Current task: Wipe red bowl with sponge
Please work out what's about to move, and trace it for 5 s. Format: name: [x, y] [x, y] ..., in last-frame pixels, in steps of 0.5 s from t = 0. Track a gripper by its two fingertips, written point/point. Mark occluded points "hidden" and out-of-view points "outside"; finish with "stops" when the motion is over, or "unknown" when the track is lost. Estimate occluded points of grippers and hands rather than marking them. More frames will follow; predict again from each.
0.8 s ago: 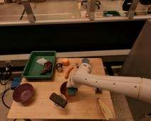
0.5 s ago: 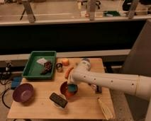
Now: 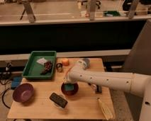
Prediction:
teal sponge: [69, 87] [69, 89] [71, 90] [73, 88] [71, 86] [68, 88] [68, 91] [73, 89] [72, 87] [69, 87] [68, 90]
robot's right gripper: [69, 83]/[68, 83] [67, 86]/[66, 86] [70, 87]/[69, 87] [74, 83]/[73, 83] [70, 82]/[69, 82] [66, 84]/[65, 84] [67, 87]/[66, 87] [72, 86]/[72, 86] [73, 82]/[72, 82] [67, 83]/[66, 83] [67, 86]/[66, 86]

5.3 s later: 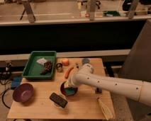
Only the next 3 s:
teal sponge: [70, 91] [73, 90] [71, 87] [68, 87] [69, 90] [72, 91] [74, 90]
red bowl: [69, 89] [70, 89] [71, 88] [71, 87] [71, 88] stops
robot's right gripper: [69, 87]/[68, 87] [73, 86]/[72, 86] [71, 83]/[70, 83] [67, 83]/[67, 83] [68, 86]/[67, 86] [71, 87]/[70, 87] [74, 85]/[73, 85]

